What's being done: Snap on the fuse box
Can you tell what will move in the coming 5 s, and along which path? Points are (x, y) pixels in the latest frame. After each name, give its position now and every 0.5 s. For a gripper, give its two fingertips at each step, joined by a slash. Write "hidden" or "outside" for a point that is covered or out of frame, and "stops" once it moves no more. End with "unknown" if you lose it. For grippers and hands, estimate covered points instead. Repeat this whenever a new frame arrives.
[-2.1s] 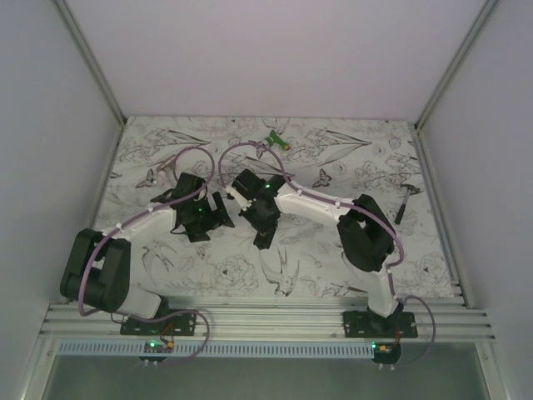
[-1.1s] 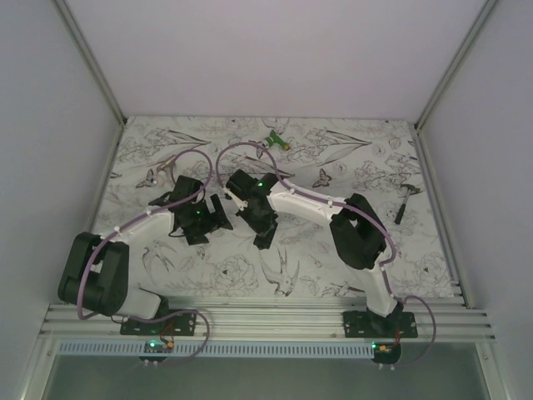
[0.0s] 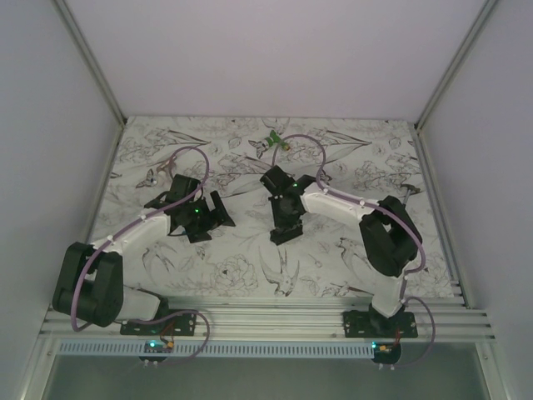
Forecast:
small blue fuse: (185, 233) (185, 233) (185, 233) (185, 233) (185, 233) (186, 236) (188, 239) (188, 240) (191, 239) (196, 237) (203, 235)
robot's left gripper: (211, 237)/(233, 224) (211, 237)/(234, 224) (213, 234)/(235, 221) (183, 229)/(204, 219) (180, 224)/(192, 219) (185, 230)/(194, 226) (180, 233)/(194, 227) (182, 239)/(196, 234) (190, 241)/(202, 236) stops
robot's right gripper: (280, 232)/(283, 231) (285, 226)/(291, 225) (289, 228)/(298, 227) (281, 223)/(304, 219) (281, 222)/(307, 217) stops

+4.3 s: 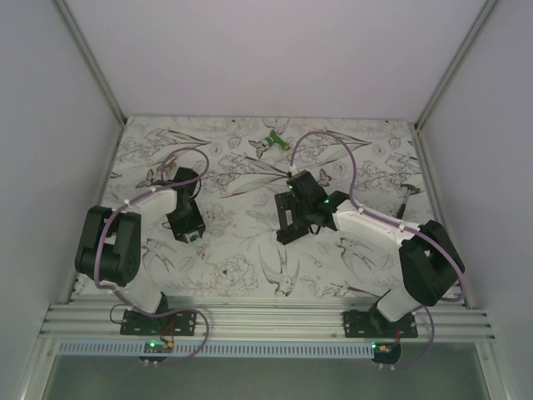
small blue fuse: (193, 238) (200, 236) (207, 234) (214, 232) (238, 216) (253, 207) (257, 206) (259, 206) (261, 207) hidden hidden
robot's left gripper: (188, 241)/(200, 236) (191, 238)/(198, 235) (194, 239)/(199, 237) (211, 232)/(215, 229) (240, 215)/(243, 211) (254, 207)/(257, 203) (257, 206)/(260, 203) (258, 205)/(261, 201) (256, 208)/(263, 199) (236, 213)/(252, 198) (220, 221)/(245, 211)
robot's right gripper: (282, 222)/(308, 217) (282, 222)/(308, 217) (282, 223)/(308, 217) (272, 224)/(297, 219) (258, 225)/(277, 219) (257, 211)/(266, 210) (259, 207)/(264, 207) (259, 205)/(261, 205) (260, 207)/(260, 207) (280, 219)/(280, 219) (285, 230)/(285, 230)

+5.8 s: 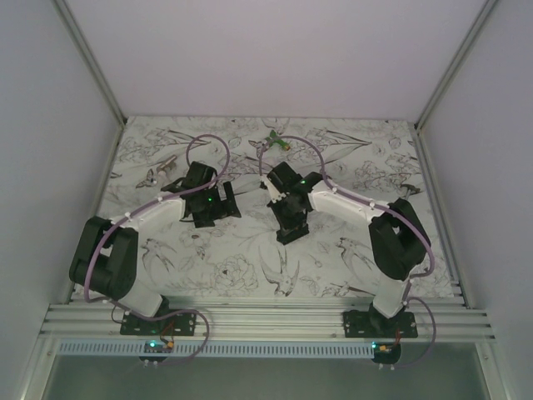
black fuse box: (292, 233) (292, 233) (293, 233) (293, 233) (293, 233) (293, 233) (293, 233) (293, 233) (289, 233) (284, 233) (279, 233)
robot's left gripper: (215, 224)/(239, 215) (214, 224)/(239, 215) (214, 224)/(239, 215) (214, 224)/(239, 215) (214, 224)/(239, 215) (214, 223)/(239, 215) (213, 223)/(238, 214) (213, 223)/(238, 214) (215, 224)/(240, 214) (228, 232)/(249, 222) (248, 236)/(260, 230)
robot's right gripper: (284, 234)/(284, 234) (282, 234)/(282, 234) (283, 236)/(283, 236) (283, 236)/(283, 236) (283, 236)/(283, 236) (283, 237)/(283, 237) (284, 237)/(284, 237) (283, 237)/(283, 237) (278, 237)/(278, 237) (274, 236)/(274, 236) (267, 234)/(267, 234)

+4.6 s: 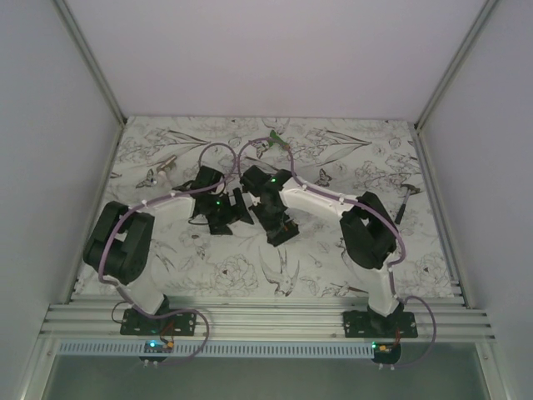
black fuse box: (283, 233) (278, 233) (276, 233) (276, 233) (277, 233) (275, 232) (271, 229) (272, 234) stops
robot's left gripper: (232, 233)/(253, 223) (248, 237)/(259, 231) (251, 238)/(260, 231) (253, 238)/(262, 231) (252, 238)/(262, 231) (245, 240)/(254, 231) (245, 238)/(254, 232) (247, 235)/(254, 229) (237, 239)/(243, 233) (232, 239)/(240, 231) (231, 240)/(240, 231)
robot's right gripper: (272, 236)/(272, 236) (267, 233)/(267, 233) (265, 234)/(265, 234) (265, 232)/(265, 232) (266, 233)/(266, 233) (264, 231)/(264, 231) (261, 229)/(261, 229) (258, 229)/(258, 229) stops

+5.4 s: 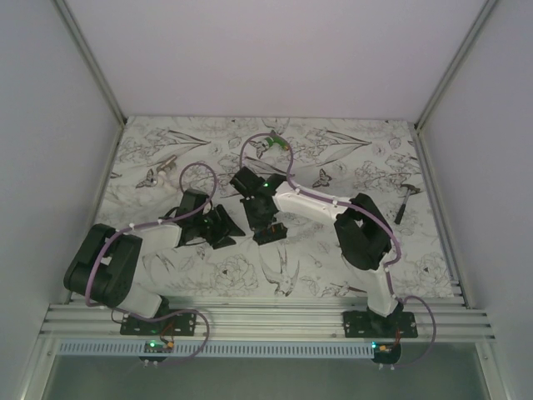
black fuse box: (270, 234) (262, 232) stops
robot's left gripper: (235, 241)/(244, 233) (240, 236)/(247, 231) (244, 234)/(247, 232) (245, 234)/(248, 231) (246, 234)/(249, 231) (245, 234)/(248, 231) (247, 233)/(247, 233) (241, 234)/(242, 234) (240, 236)/(241, 236) (240, 242)/(243, 239) (226, 239)/(236, 231)

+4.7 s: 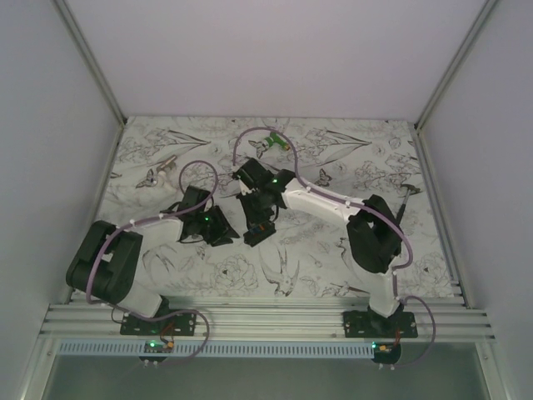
robot's left gripper: (232, 241)/(238, 236) (224, 239)/(237, 228) (223, 239)/(239, 225) stops

